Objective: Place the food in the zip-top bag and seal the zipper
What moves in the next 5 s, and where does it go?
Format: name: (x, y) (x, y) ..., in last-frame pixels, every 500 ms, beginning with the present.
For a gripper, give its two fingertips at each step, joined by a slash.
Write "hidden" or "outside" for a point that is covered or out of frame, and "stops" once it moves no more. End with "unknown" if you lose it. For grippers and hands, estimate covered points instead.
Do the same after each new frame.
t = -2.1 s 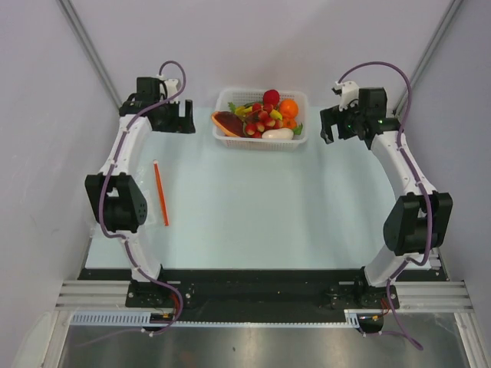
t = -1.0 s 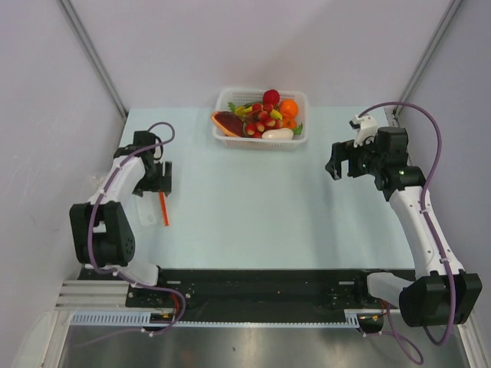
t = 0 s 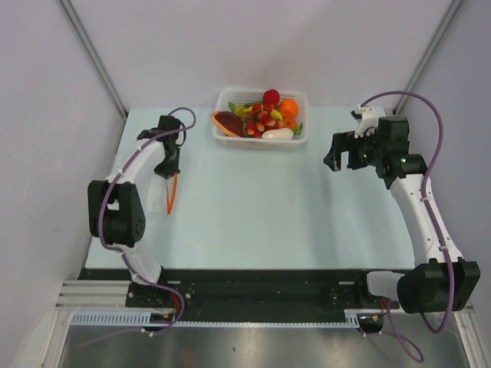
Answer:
clear zip-top bag with orange zipper: (144, 185) (211, 159) (302, 156) (330, 161) (330, 168) (326, 165) (331, 176) stops
robot's left gripper: (167, 178)/(167, 178) (233, 150)/(233, 150) (316, 155)/(316, 155) (330, 160)/(330, 160) (332, 167)/(332, 167) (302, 144)/(304, 145) (266, 127)/(281, 132) (202, 99)/(216, 108) (216, 111)/(225, 128) (222, 120)/(225, 127) (213, 118)/(213, 118)
robot's right gripper: (325, 160)/(348, 155) (309, 152)/(330, 147) (332, 152)/(354, 150) (341, 152)/(362, 154) (345, 149)/(352, 149) (352, 164)/(352, 164) (351, 164)/(351, 164) (348, 160)/(348, 160) (345, 157)/(345, 157) stops

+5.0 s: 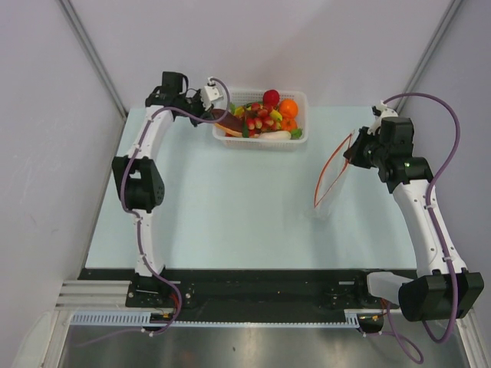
clear zip-top bag with orange zipper: (332, 178) (330, 175) (326, 172) (323, 168) (324, 166) (320, 168) (318, 168) (310, 168) (308, 169) (306, 173) (299, 174)
dark red toy steak with orange edge: (228, 123) (216, 122) (210, 115) (230, 117) (279, 150) (282, 147) (284, 149) (287, 151) (298, 154) (304, 153) (297, 154)
robot's left gripper: (213, 118)/(213, 118) (198, 116)/(198, 117) (183, 111)/(184, 112) (217, 112)/(219, 114) (252, 149)/(253, 150) (256, 148)/(257, 149) (257, 149)/(259, 151) (263, 152)/(265, 153) (286, 158)/(288, 159) (290, 156)/(292, 157) (285, 158)/(287, 159)
robot's right gripper: (346, 154)/(346, 154) (345, 152)/(345, 152) (341, 149)/(341, 149) (333, 144)/(333, 144) (332, 142)/(332, 142) (333, 145)/(333, 145) (333, 143)/(333, 143) (323, 144)/(323, 144) (319, 147)/(319, 147) (320, 143)/(320, 143) (308, 143)/(308, 143)

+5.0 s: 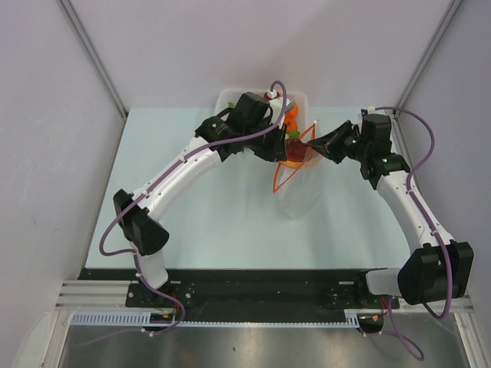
clear zip-top bag with orange zipper: (299, 174) (298, 172) (302, 173) (297, 179) (278, 182) (287, 180) (300, 177) stops
dark red toy steak with orange edge: (297, 153) (303, 161) (309, 165) (302, 183) (277, 192) (285, 192) (298, 187) (306, 195) stops
robot's left gripper: (285, 157)/(286, 158) (288, 163)/(290, 164) (297, 168)/(299, 169) (291, 167)/(311, 175) (278, 147)/(297, 160) (284, 160)/(287, 163) (268, 136)/(271, 138) (233, 106)/(250, 109) (234, 122)/(249, 122) (246, 123)/(246, 123) (246, 98)/(246, 98)
robot's right gripper: (308, 143)/(308, 143) (311, 141)/(311, 141) (312, 141)/(312, 141) (317, 140)/(317, 140) (309, 149)/(309, 149) (310, 154)/(310, 154) (313, 153)/(313, 153) (316, 152)/(316, 152) (312, 154)/(312, 154) (312, 150)/(312, 150) (312, 150)/(312, 150)

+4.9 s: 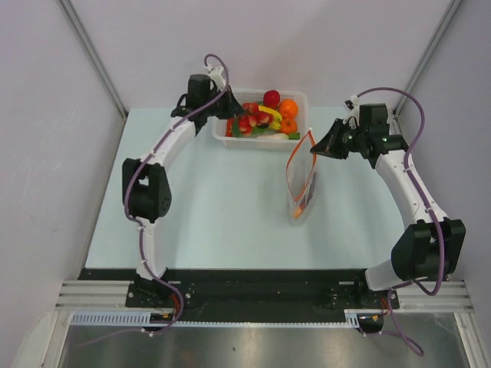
clear zip-top bag with orange zipper: (302, 179) (298, 182) (301, 182) (298, 176) (303, 176) (301, 180) (300, 180) (300, 179) (299, 178) (292, 181) (288, 190)
dark red toy steak with orange edge: (305, 195) (305, 195) (305, 198) (303, 192) (308, 193) (309, 194) (308, 194) (308, 194) (300, 195) (285, 199) (284, 206)
bunch of red lychees with leaf: (252, 118) (287, 136) (302, 172) (291, 162) (300, 167) (299, 180) (298, 182) (298, 182) (297, 179) (292, 185) (289, 193)
robot's left gripper: (244, 110)/(244, 110) (274, 117)/(274, 117) (295, 163)/(295, 163) (281, 149)/(281, 149) (296, 154)/(296, 154) (297, 160)/(302, 164) (263, 139)/(277, 146) (260, 162)/(272, 168) (273, 173)/(273, 173) (288, 152)/(288, 152) (270, 155)/(278, 159)
robot's right gripper: (312, 150)/(312, 150) (311, 152)/(311, 152) (314, 154)/(314, 154) (318, 156)/(318, 156) (314, 154)/(314, 154) (314, 153)/(314, 153) (316, 153)/(316, 153) (315, 154)/(315, 154) (316, 157)/(316, 157) (318, 160)/(318, 160) (316, 166)/(316, 166)

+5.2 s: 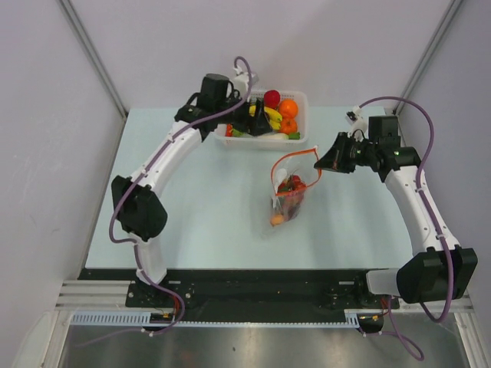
clear zip-top bag with orange zipper: (289, 192) (299, 195) (303, 195) (305, 194) (304, 195) (303, 196) (295, 196) (289, 193) (302, 195) stops
dark red toy steak with orange edge: (286, 208) (304, 212) (310, 211) (312, 210) (311, 211) (310, 211) (301, 211) (291, 210) (310, 211) stops
round dark purple fruit: (262, 118) (262, 118) (262, 118) (262, 118) (275, 100) (291, 159) (297, 179) (298, 184) (306, 185) stops
robot's left gripper: (256, 123)/(272, 129) (250, 110)/(269, 115) (251, 119)/(269, 123) (257, 118)/(267, 120) (272, 98)/(280, 105) (289, 162)/(292, 175) (292, 166)/(298, 184) (265, 116)/(279, 130) (237, 107)/(256, 113) (232, 123)/(249, 135) (241, 131)/(244, 136)
robot's right gripper: (316, 165)/(316, 165) (314, 163)/(314, 163) (310, 161)/(310, 161) (310, 161)/(310, 161) (307, 162)/(307, 162) (304, 163)/(304, 163) (303, 163)/(303, 163) (308, 161)/(308, 161) (311, 160)/(311, 160) stops

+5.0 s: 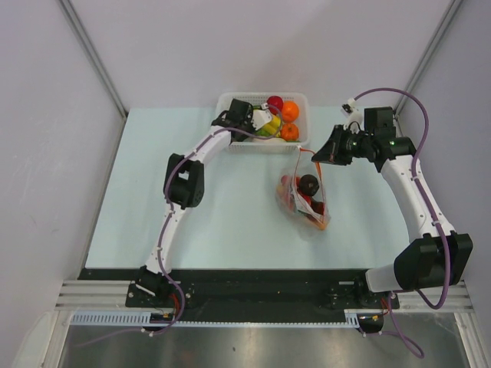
bunch of green grapes: (255, 130) (249, 129) (259, 106) (285, 158) (290, 192) (290, 204) (297, 207) (303, 209) (305, 209) stops
robot's left gripper: (241, 131)/(244, 136) (244, 124)/(244, 124) (254, 94)/(254, 94) (287, 137)/(287, 137) (295, 175)/(295, 178) (291, 125)/(294, 151) (266, 109)/(285, 114) (236, 121)/(249, 122) (227, 135)/(241, 137) (233, 139)/(240, 141) (232, 139)/(234, 139)

